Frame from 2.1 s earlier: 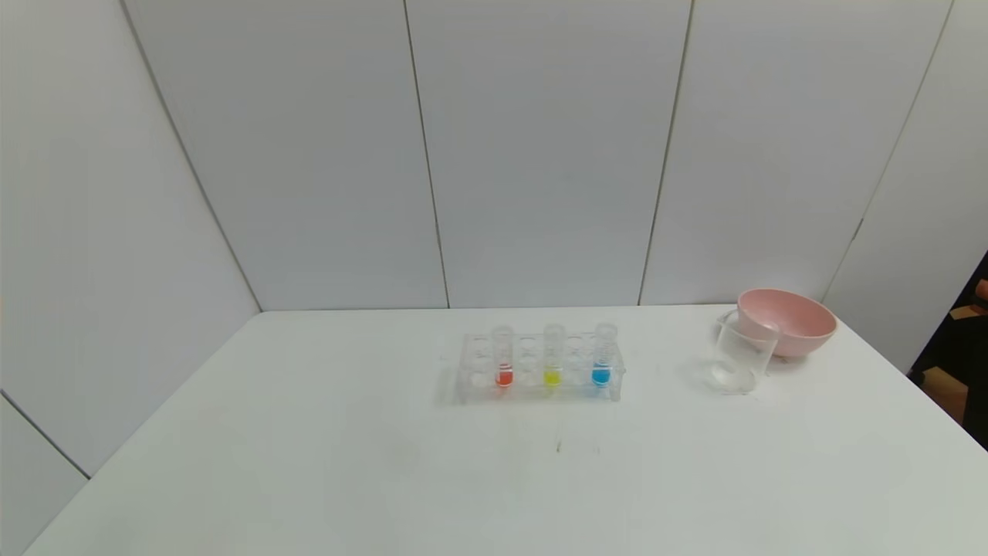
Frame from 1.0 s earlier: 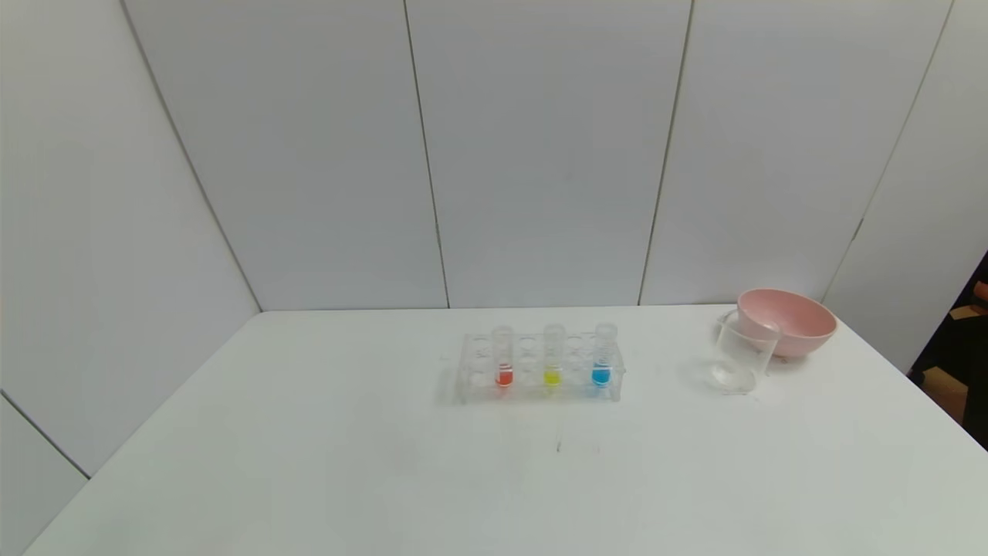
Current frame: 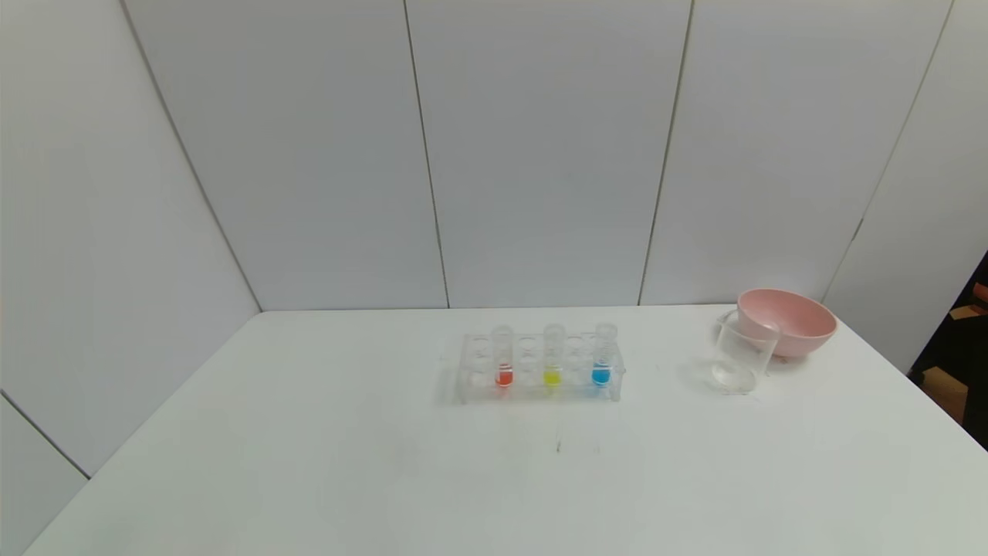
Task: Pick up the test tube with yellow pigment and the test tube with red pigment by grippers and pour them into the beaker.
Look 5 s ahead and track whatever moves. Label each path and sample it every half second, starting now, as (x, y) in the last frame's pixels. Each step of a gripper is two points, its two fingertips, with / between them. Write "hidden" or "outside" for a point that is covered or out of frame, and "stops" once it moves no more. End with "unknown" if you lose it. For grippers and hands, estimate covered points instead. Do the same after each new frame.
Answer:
robot's right gripper: outside outside outside outside (944, 420)/outside (810, 400)/(909, 371) (681, 381)/(778, 362) (576, 388)/(667, 367) (496, 387)/(584, 368) (462, 382)/(543, 366) (457, 380)/(534, 372)

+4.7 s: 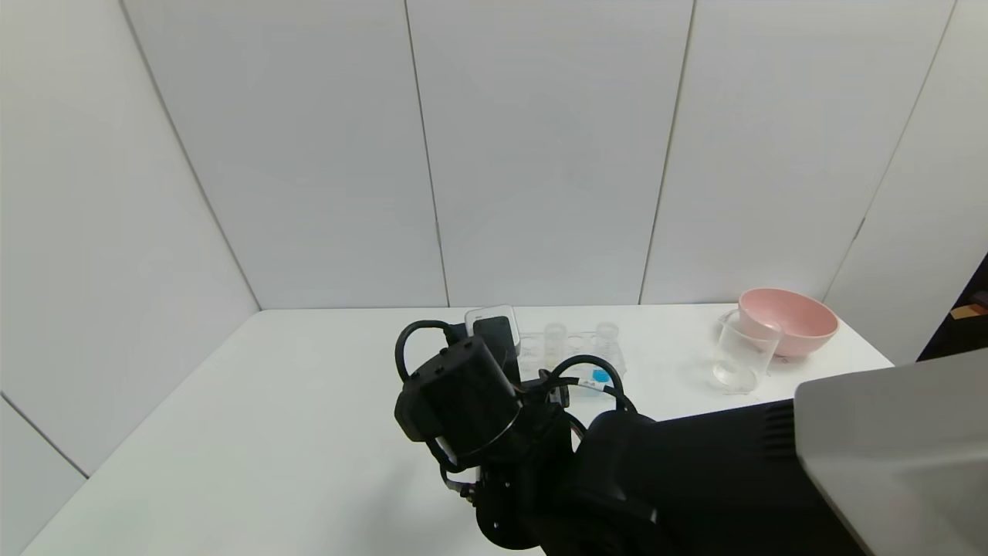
robot's right gripper: (462, 389)/(541, 374) (454, 376)/(530, 369) (466, 358)/(535, 356) (470, 353)/(535, 352) (473, 343)/(536, 341) (475, 346)/(537, 343) (475, 346)/(538, 343) (495, 345)/(522, 344) (500, 345)/(517, 344) (500, 335)/(518, 335) (503, 311)/(522, 310)

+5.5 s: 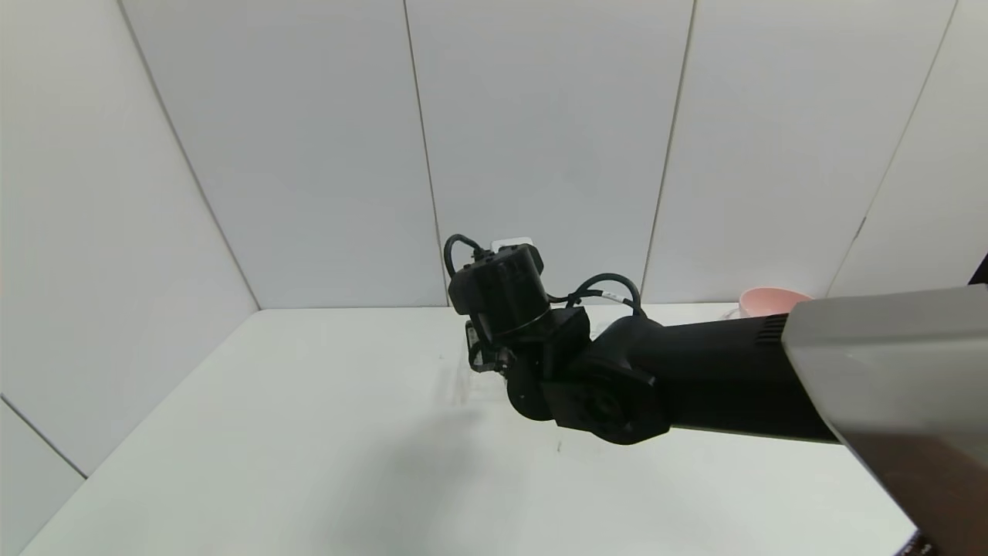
test tube with red pigment: hidden hidden (568, 417) (666, 387) (754, 359) (808, 334) (834, 299) (843, 295) (821, 291) (805, 290) (807, 296)
robot's right gripper: (499, 324)/(519, 322) (502, 379)/(523, 370) (560, 403)/(576, 388) (671, 376)/(682, 363) (753, 347)/(762, 336) (797, 326)/(804, 316) (821, 290)/(828, 280) (832, 296)/(837, 282) (800, 293)/(804, 279) (790, 296)/(793, 280) (793, 305)/(796, 289)

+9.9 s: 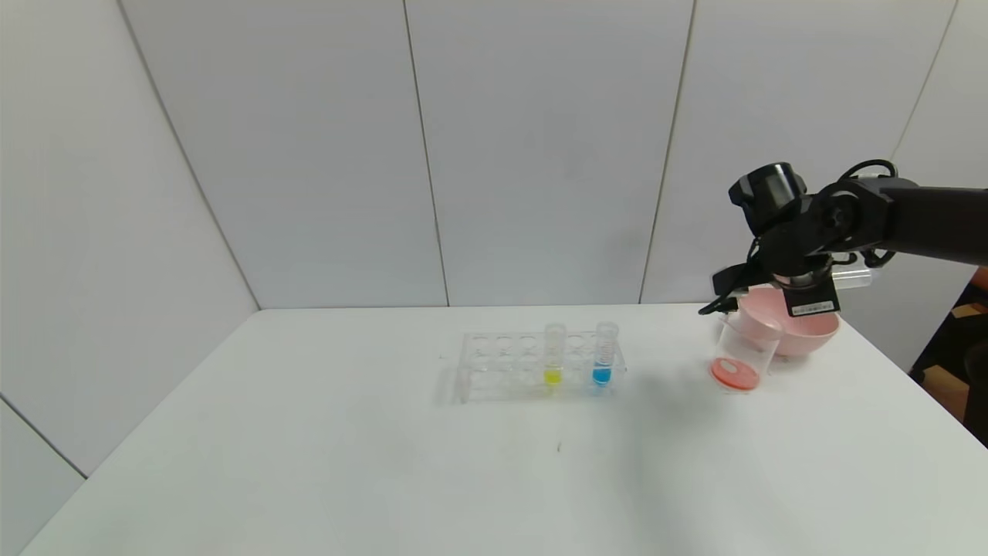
test tube with red pigment: (818, 286) (819, 279) (819, 277) (827, 274) (838, 255) (853, 236) (860, 225) (837, 245) (807, 283) (794, 301) (793, 304)
robot's right gripper: (813, 292)/(808, 274) (813, 286)/(809, 268) (803, 285)/(803, 267) (803, 278)/(814, 265) (838, 226)/(857, 222) (859, 199)/(879, 196) (857, 212)/(877, 214) (831, 245)/(849, 246) (804, 268)/(822, 269) (797, 281)/(814, 282) (796, 280)/(812, 281)

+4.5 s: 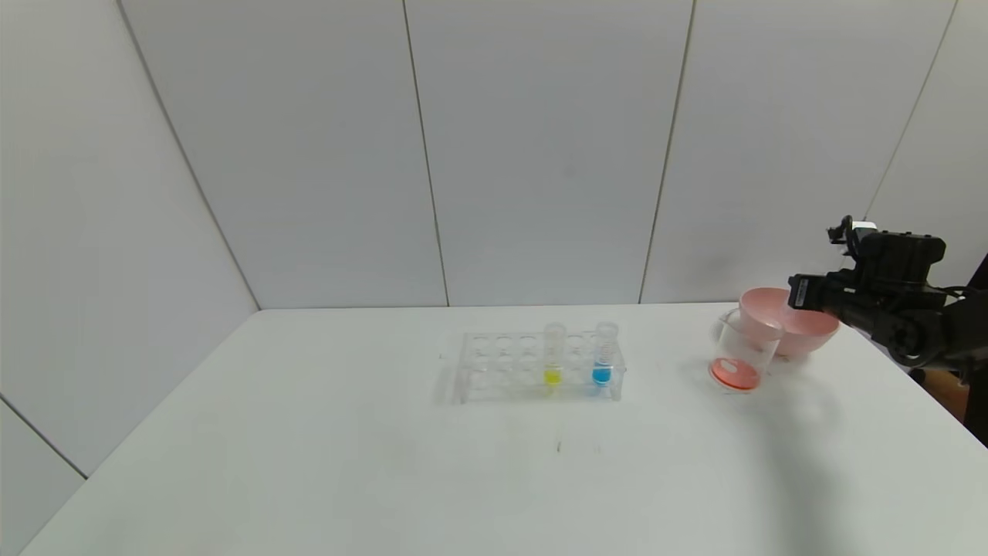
test tube with red pigment: (793, 303) (793, 304) (793, 305) (791, 308) (786, 317) stops
robot's right gripper: (797, 281)/(813, 283) (796, 280)/(812, 281) (797, 278)/(813, 279) (800, 284)/(819, 285) (790, 275)/(836, 279) (790, 258)/(850, 263) (780, 266)/(851, 268) (739, 326)/(822, 327) (675, 351)/(765, 347) (587, 365)/(677, 356) (531, 370)/(613, 362)

